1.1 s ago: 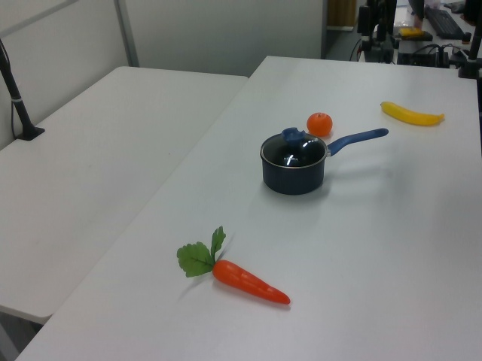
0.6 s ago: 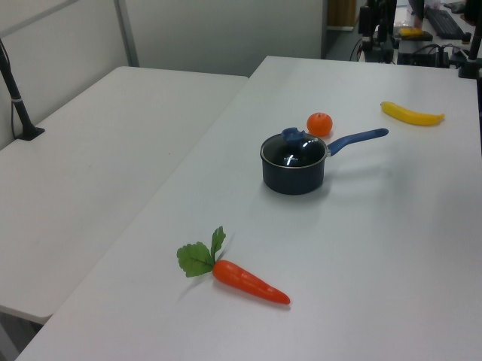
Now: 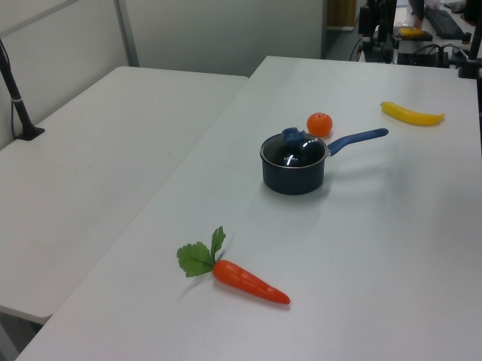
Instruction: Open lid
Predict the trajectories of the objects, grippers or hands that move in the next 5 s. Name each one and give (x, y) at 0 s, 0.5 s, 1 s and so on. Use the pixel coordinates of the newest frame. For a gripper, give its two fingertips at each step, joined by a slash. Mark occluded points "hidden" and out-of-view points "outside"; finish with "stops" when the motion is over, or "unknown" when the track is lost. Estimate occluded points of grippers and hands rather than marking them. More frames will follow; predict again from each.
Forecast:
glass lid with blue knob: (294, 148) (294, 148) (294, 148) (294, 148) (294, 148) (294, 148) (294, 148) (294, 148) (294, 147) (308, 126) (337, 98)
gripper: (382, 43)/(368, 52) (382, 46)/(367, 55) (353, 69)/(331, 78) (325, 94)/(303, 104) (314, 111)/(292, 121) (306, 122)/(284, 133) (303, 127)/(283, 140) (299, 136)/(286, 145) (299, 136)/(287, 144) (314, 112)/(301, 119) (343, 83)/(332, 90)

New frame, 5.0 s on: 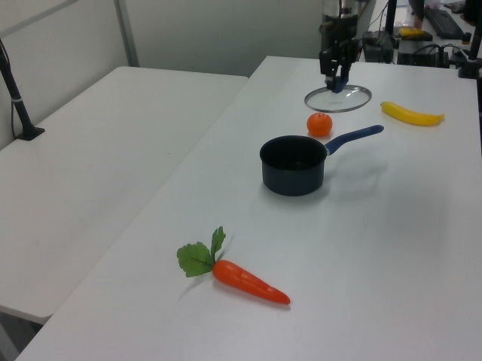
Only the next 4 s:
glass lid with blue knob: (338, 97) (358, 85) (367, 103) (368, 120) (371, 126) (371, 132) (370, 135) stops
gripper: (344, 82)/(332, 89) (365, 68)/(354, 74) (371, 91)/(362, 98) (373, 108)/(364, 115) (375, 113)/(366, 121) (376, 119)/(367, 127) (375, 121)/(367, 129) (377, 119)/(366, 129) (378, 93)/(363, 105)

